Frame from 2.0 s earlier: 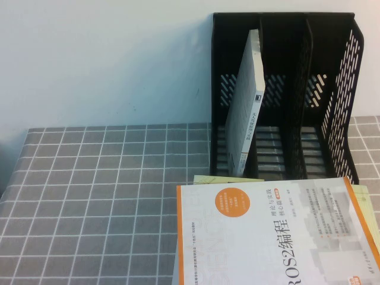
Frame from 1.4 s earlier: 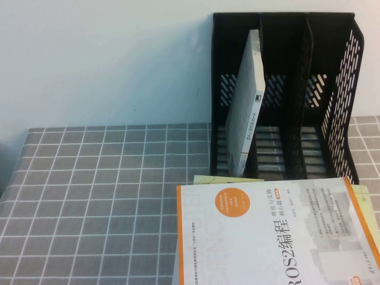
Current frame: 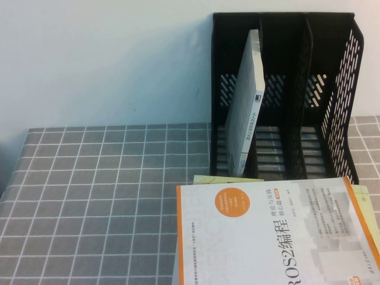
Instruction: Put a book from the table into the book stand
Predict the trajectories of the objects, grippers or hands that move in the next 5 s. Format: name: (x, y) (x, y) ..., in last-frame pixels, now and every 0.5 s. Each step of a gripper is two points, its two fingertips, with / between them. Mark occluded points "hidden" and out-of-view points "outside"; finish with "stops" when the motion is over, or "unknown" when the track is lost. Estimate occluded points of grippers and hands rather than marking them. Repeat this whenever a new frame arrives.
white and orange ROS2 book: (272, 248) (272, 248) (272, 248) (271, 248) (263, 249) (252, 254) (248, 254) (239, 254) (237, 254) (214, 255) (205, 254)
left gripper: outside outside (61, 213)/(65, 223) (120, 187)/(122, 198) (131, 190)/(125, 205) (143, 193)/(129, 220) (135, 216)/(120, 240) (142, 230)/(129, 255) (155, 236)/(144, 261) (170, 246)/(161, 252) (162, 241)/(155, 247)
right gripper: outside outside outside (363, 206)/(366, 216) (347, 200)/(352, 211) (343, 215)/(346, 226) (352, 245)/(356, 257) (343, 247)/(348, 260) (341, 246)/(347, 260) (316, 249)/(321, 263) (311, 250)/(315, 263)

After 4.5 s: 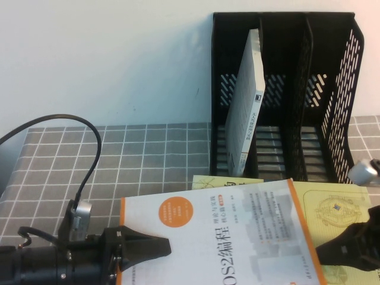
white and orange ROS2 book: (214, 255) (205, 254) (197, 252) (192, 246) (192, 246) (191, 254) (194, 259) (193, 250) (192, 216) (203, 162) (229, 76)
left gripper: (170, 246)/(161, 252) (162, 241)/(155, 247) (155, 235)/(148, 242) (152, 223)/(146, 232) (152, 223)/(146, 232) (155, 232)/(148, 240) (142, 253)/(136, 259) (132, 241)/(126, 248) (133, 200)/(129, 206) (154, 132)/(149, 137) (188, 32)/(182, 36)
right gripper: (316, 249)/(321, 263) (311, 250)/(315, 263) (305, 251)/(309, 263) (315, 205)/(318, 215) (254, 218)/(258, 230) (240, 226)/(244, 237) (239, 225)/(243, 237) (250, 210)/(255, 221) (309, 144)/(312, 156) (346, 157)/(350, 170) (354, 180)/(359, 194)

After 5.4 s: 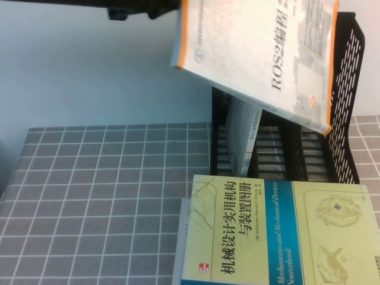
white and orange ROS2 book: (255, 34) (260, 74) (240, 86) (235, 61) (248, 81) (254, 90) (262, 97) (270, 100) stops
thin pale grey book: (245, 105) (243, 104) (233, 104) (224, 104) stops
left gripper: (218, 0)/(213, 0) (238, 23)/(232, 27) (227, 40)/(218, 44) (217, 12)/(208, 17) (235, 39)/(226, 43) (248, 56)/(238, 58) (265, 64)/(240, 63) (256, 37)/(223, 33) outside outside (109, 118)/(121, 171)

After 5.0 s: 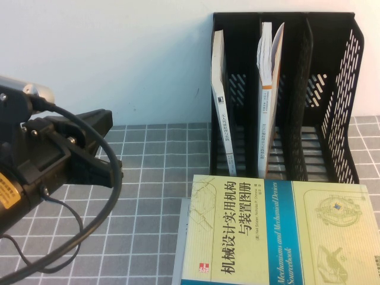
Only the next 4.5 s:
left gripper: (109, 118)/(121, 171) (103, 120)/(113, 172) outside outside outside outside outside outside outside outside

